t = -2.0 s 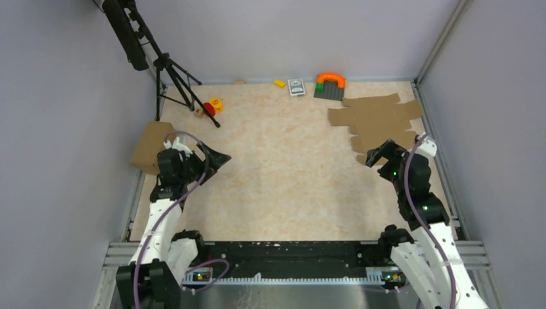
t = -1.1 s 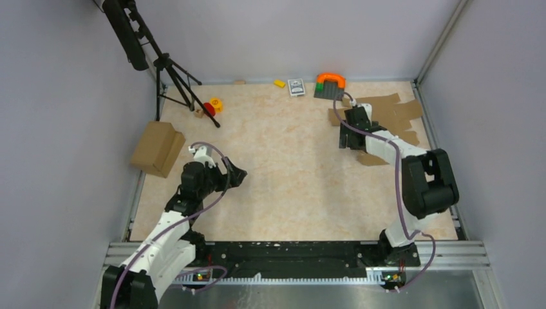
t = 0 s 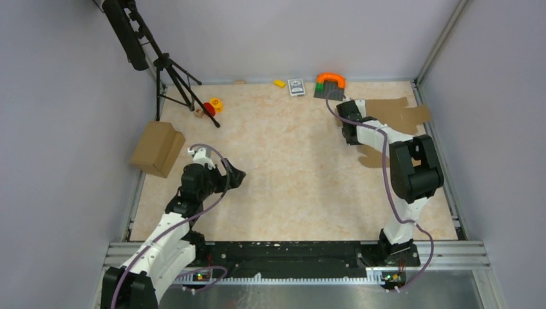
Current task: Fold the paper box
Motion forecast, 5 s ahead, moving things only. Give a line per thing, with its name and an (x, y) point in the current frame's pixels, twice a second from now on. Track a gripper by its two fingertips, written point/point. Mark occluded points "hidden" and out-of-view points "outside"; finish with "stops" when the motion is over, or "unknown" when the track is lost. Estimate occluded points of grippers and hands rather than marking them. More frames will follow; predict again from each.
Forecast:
flat brown cardboard box blank: (386, 130) (318, 138) (289, 150) (288, 150) (285, 151) (285, 154) (285, 154) (285, 155) (286, 156) (286, 167) (287, 175)
robot's left gripper: (226, 177)/(244, 173) (231, 178)/(248, 175) (237, 182)/(253, 178) (248, 188)/(260, 183) (250, 182)/(261, 177) (254, 183)/(263, 178) (258, 182)/(264, 179) (259, 182)/(264, 179) (264, 180)/(264, 180) (260, 189)/(260, 189) (261, 195)/(261, 195)
robot's right gripper: (360, 141)/(360, 141) (298, 145)/(298, 145) (286, 148)/(297, 149) (322, 138)/(338, 140) (320, 147)/(325, 147) (321, 161)/(324, 161) (317, 162)/(334, 163) (316, 158)/(331, 160) (311, 165)/(315, 166) (315, 171)/(328, 172) (313, 171)/(325, 174)

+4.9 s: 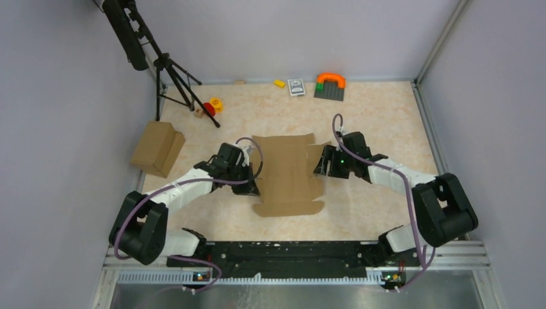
flat brown cardboard box blank: (287, 174) (290, 178) (294, 181) (295, 184) (296, 183) (299, 182) (298, 186) (299, 188) (302, 194) (309, 178) (317, 161)
robot's left gripper: (260, 194)/(260, 194) (261, 197)/(263, 197) (237, 175)/(250, 170) (242, 179)/(252, 172) (251, 175)/(252, 174) (255, 166)/(255, 166) (253, 176)/(253, 176) (256, 177)/(256, 177) (262, 180)/(262, 180) (262, 180)/(262, 180) (250, 175)/(270, 183)
robot's right gripper: (314, 172)/(327, 174) (316, 175)/(317, 175) (322, 174)/(322, 174) (323, 177)/(323, 177) (322, 178)/(322, 178) (315, 167)/(333, 167) (310, 131)/(328, 142) (292, 136)/(306, 156) (296, 145)/(304, 164) (300, 154)/(300, 154) (302, 146)/(302, 146)

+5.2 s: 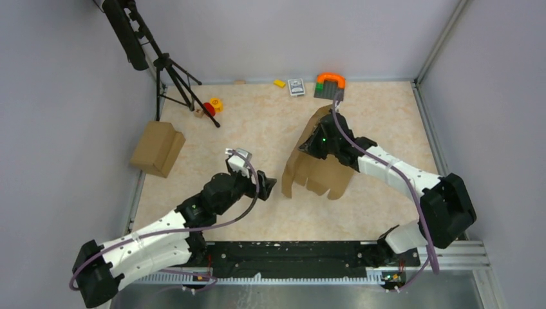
flat brown cardboard box blank: (319, 158) (322, 163) (318, 169) (317, 171) (317, 172) (316, 172) (315, 170) (308, 172) (302, 176) stops
robot's left gripper: (255, 171)/(275, 179) (271, 171)/(290, 181) (283, 166)/(304, 175) (278, 174)/(297, 177) (264, 174)/(283, 173) (270, 177)/(284, 175) (279, 176)/(286, 174) (276, 169)/(276, 169) (269, 173)/(269, 173) (267, 168)/(267, 168) (268, 175)/(268, 175)
robot's right gripper: (300, 148)/(300, 148) (300, 158)/(300, 158) (296, 160)/(297, 161) (293, 159)/(305, 164) (338, 152)/(358, 161) (344, 165)/(363, 176) (343, 165)/(361, 175) (335, 172)/(351, 181) (332, 169)/(346, 175) (332, 171)/(348, 176) (329, 178)/(338, 182)

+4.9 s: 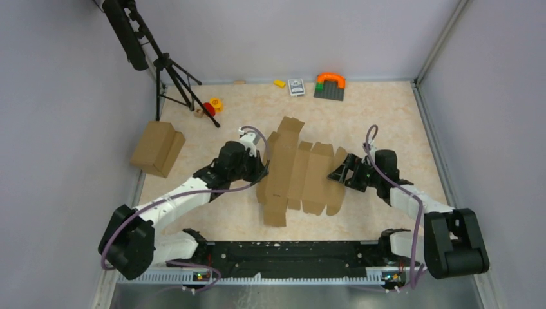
flat brown cardboard box blank: (299, 175) (301, 181) (301, 183) (302, 187) stops
robot's left gripper: (268, 172)/(268, 172) (271, 179)/(271, 179) (273, 184)/(273, 184) (275, 186)/(275, 186) (277, 186)/(277, 186) (278, 186)/(278, 186) (276, 187)/(282, 189) (276, 182)/(288, 185) (281, 182)/(282, 183) stops
robot's right gripper: (328, 176)/(342, 182) (328, 175)/(329, 175) (324, 170)/(324, 171) (321, 183)/(322, 184) (317, 183)/(326, 187) (311, 182)/(326, 183) (310, 181)/(323, 183) (311, 182)/(323, 183) (311, 182)/(324, 183) (322, 186)/(338, 186) (314, 186)/(329, 186)

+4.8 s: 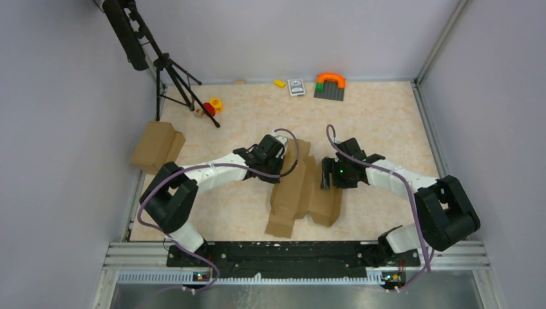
robot's left gripper: (279, 181)/(279, 181) (280, 182)/(280, 182) (279, 182)/(279, 182) (278, 181)/(278, 181) (270, 179)/(270, 179) (270, 179)/(270, 179) (274, 181)/(274, 181) (276, 183)/(276, 183) (270, 180)/(270, 180) (266, 180)/(271, 181) (271, 180)/(271, 180)
robot's right gripper: (322, 187)/(338, 187) (314, 186)/(335, 186) (329, 177)/(353, 178) (339, 176)/(362, 178) (347, 191)/(353, 193) (358, 197)/(358, 197) (341, 192)/(341, 192) (337, 190)/(337, 190) (344, 190)/(344, 190) (340, 189)/(346, 190) (315, 156)/(329, 156)

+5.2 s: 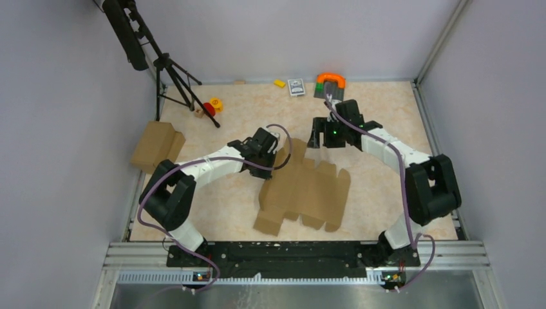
flat brown cardboard box blank: (302, 190) (298, 187) (296, 185) (293, 184) (290, 177) (288, 174) (288, 175) (288, 175) (289, 177) (289, 175) (286, 167)
robot's left gripper: (269, 178)/(269, 178) (267, 173)/(267, 173) (266, 168)/(266, 168) (268, 164)/(268, 164) (266, 156)/(266, 156) (268, 153)/(268, 153) (268, 154)/(268, 154) (269, 153)/(269, 153) (270, 150)/(270, 150) (273, 150)/(273, 150) (268, 140)/(268, 140)
robot's right gripper: (308, 146)/(324, 145) (296, 145)/(309, 141) (295, 142)/(299, 140) (304, 141)/(304, 141) (309, 145)/(309, 145) (301, 143)/(315, 138) (302, 135)/(315, 130) (296, 127)/(304, 122) (301, 129)/(301, 129) (306, 126)/(306, 126) (303, 121)/(303, 121)

